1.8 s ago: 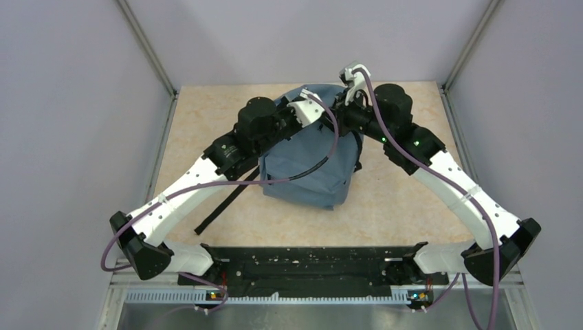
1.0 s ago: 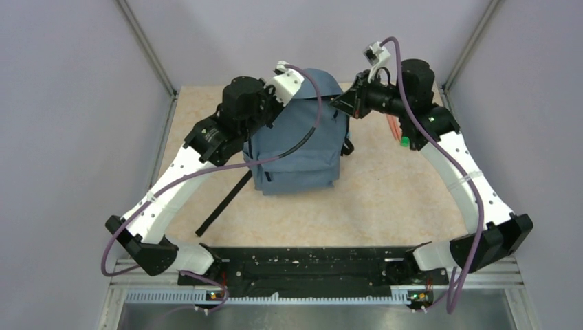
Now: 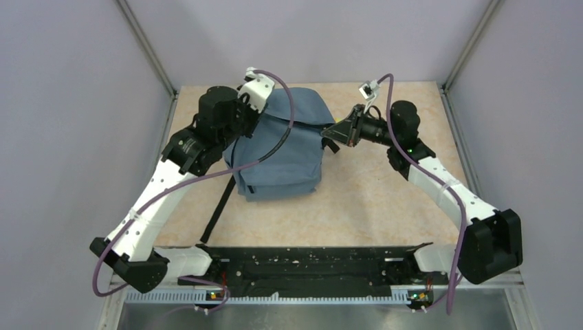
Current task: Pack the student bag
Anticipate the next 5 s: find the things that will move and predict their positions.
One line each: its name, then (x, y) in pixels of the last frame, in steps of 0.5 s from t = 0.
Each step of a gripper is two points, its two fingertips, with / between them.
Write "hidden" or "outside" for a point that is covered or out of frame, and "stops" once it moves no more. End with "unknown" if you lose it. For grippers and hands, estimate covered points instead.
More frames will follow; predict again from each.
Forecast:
blue backpack: (280, 144) (281, 147) (282, 149) (270, 151) (258, 154) (256, 155) (256, 155) (256, 153) (255, 150) (245, 149) (242, 147)
robot's left gripper: (248, 108)/(256, 113) (296, 105)/(309, 128) (305, 116)/(305, 116) (299, 123)/(299, 123) (271, 124)/(271, 124) (271, 125)/(271, 125) (271, 125)/(271, 125) (270, 123)/(270, 123) (263, 110)/(263, 110) (248, 106)/(248, 106) (248, 105)/(248, 105)
robot's right gripper: (323, 131)/(323, 131) (326, 125)/(326, 125) (328, 124)/(328, 124) (328, 141)/(329, 140) (337, 148)/(343, 143) (312, 160)/(319, 151) (298, 152)/(305, 144) (302, 139)/(302, 139) (313, 144)/(313, 144) (309, 157)/(321, 149) (263, 205)/(273, 192)

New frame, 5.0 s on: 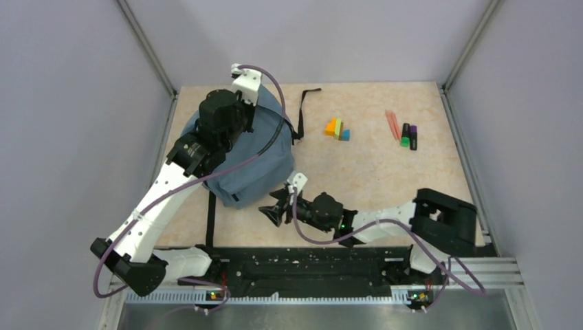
blue backpack: (241, 147) (240, 146) (241, 146) (242, 146) (248, 149) (254, 151) (252, 146) (249, 145) (244, 146) (239, 153) (248, 148)
robot's left gripper: (248, 105)/(248, 105) (247, 105)/(247, 105) (247, 105)/(247, 105) (241, 105)/(253, 110) (208, 133)/(236, 142) (214, 169)/(235, 177) (213, 154)/(213, 154) (205, 148)/(205, 148) (206, 148)/(206, 148) (206, 149)/(206, 149) (212, 148)/(212, 148)
robot's right gripper: (259, 206)/(269, 193) (236, 208)/(243, 197) (235, 193)/(238, 190) (239, 189)/(240, 188) (241, 189)/(242, 189) (242, 192)/(242, 191) (261, 180)/(262, 180) (307, 157)/(307, 157) (269, 186)/(277, 177) (254, 194)/(266, 184) (276, 173)/(295, 165)

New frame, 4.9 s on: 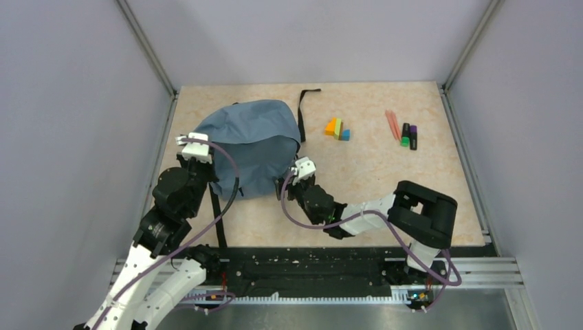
blue backpack: (248, 149) (252, 143) (255, 145) (254, 149) (252, 149) (251, 149) (252, 151) (252, 153) (265, 151) (271, 159) (255, 171)
robot's left gripper: (212, 148)/(212, 148) (216, 144)/(216, 144) (216, 134)/(216, 134) (215, 143)/(215, 143) (209, 148)/(231, 151) (247, 149)/(263, 165) (262, 136)/(281, 156) (218, 134)/(227, 136) (229, 127)/(229, 127) (237, 146)/(237, 146) (207, 163)/(211, 162)
robot's right gripper: (274, 176)/(293, 167) (283, 162)/(286, 159) (291, 149)/(292, 148) (297, 152)/(298, 151) (284, 147)/(285, 146) (278, 144)/(279, 143) (277, 145)/(278, 144) (289, 149)/(290, 148) (304, 143)/(305, 142) (304, 138)/(304, 138) (264, 141)/(265, 140)

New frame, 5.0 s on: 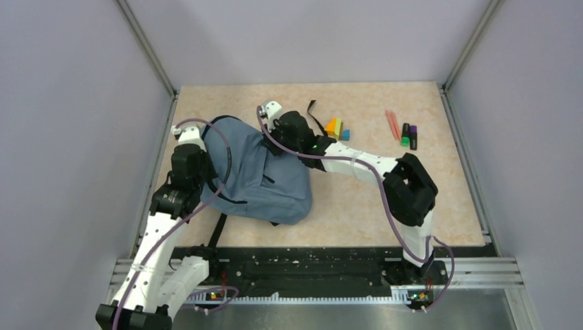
robot's left gripper: (205, 164)/(212, 163) (220, 167)/(242, 165) (225, 184)/(243, 179) (222, 183)/(236, 179) (227, 183)/(231, 182) (228, 183)/(228, 183) (223, 185)/(231, 182) (232, 187)/(233, 186) (230, 185)/(230, 185) stops
robot's right gripper: (263, 142)/(263, 141) (253, 153)/(266, 141) (274, 162)/(290, 150) (267, 173)/(281, 156) (241, 185)/(246, 170) (243, 183)/(244, 179) (242, 174)/(242, 174) (241, 163)/(241, 163) (246, 154)/(247, 154) (257, 132)/(257, 132) (262, 105)/(262, 104)

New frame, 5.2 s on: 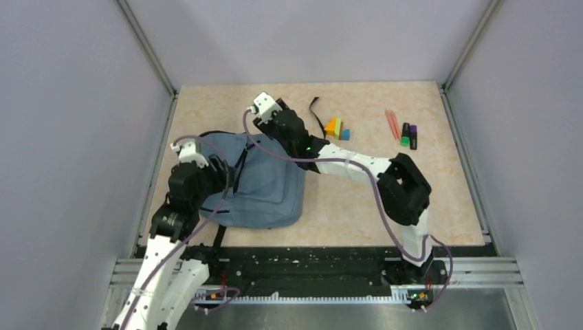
robot's left gripper: (220, 174)/(235, 170) (223, 167)/(244, 166) (240, 173)/(240, 173) (246, 181)/(246, 181) (245, 179)/(245, 179) (243, 179)/(243, 179) (241, 179)/(241, 179) (238, 175)/(238, 175) (237, 177)/(237, 177) (232, 180)/(232, 180) (231, 177)/(231, 177)
robot's right gripper: (266, 120)/(277, 109) (296, 143)/(318, 132) (293, 156)/(312, 141) (250, 147)/(262, 124) (253, 151)/(260, 126) (242, 156)/(258, 136) (252, 164)/(267, 151) (268, 146)/(268, 146) (260, 147)/(282, 131) (309, 101)/(337, 91) (350, 112)/(375, 107)

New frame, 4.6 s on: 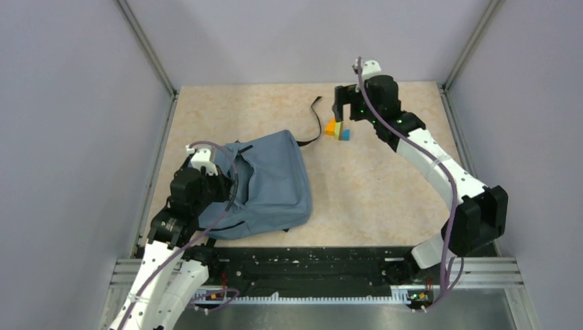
orange pen: hidden (391, 125) (391, 125) (391, 125) (391, 125) (391, 126) (387, 131) (372, 149) (339, 152) (305, 148) (291, 147)
robot's left gripper: (231, 180)/(231, 180) (226, 176)/(226, 176) (222, 175)/(222, 175) (220, 175)/(220, 175) (221, 175)/(221, 175) (221, 175)/(221, 175) (221, 175)/(221, 175) (208, 173)/(230, 171) (218, 161)/(243, 163) (276, 157)/(292, 168) (292, 152)/(300, 156)
robot's right gripper: (334, 107)/(361, 101) (345, 116)/(368, 110) (378, 110)/(394, 109) (380, 113)/(389, 112) (384, 118)/(391, 117) (383, 118)/(387, 117) (381, 119)/(382, 119) (370, 143)/(371, 143) (335, 135)/(336, 134) (296, 130)/(297, 130) (284, 133)/(284, 132)

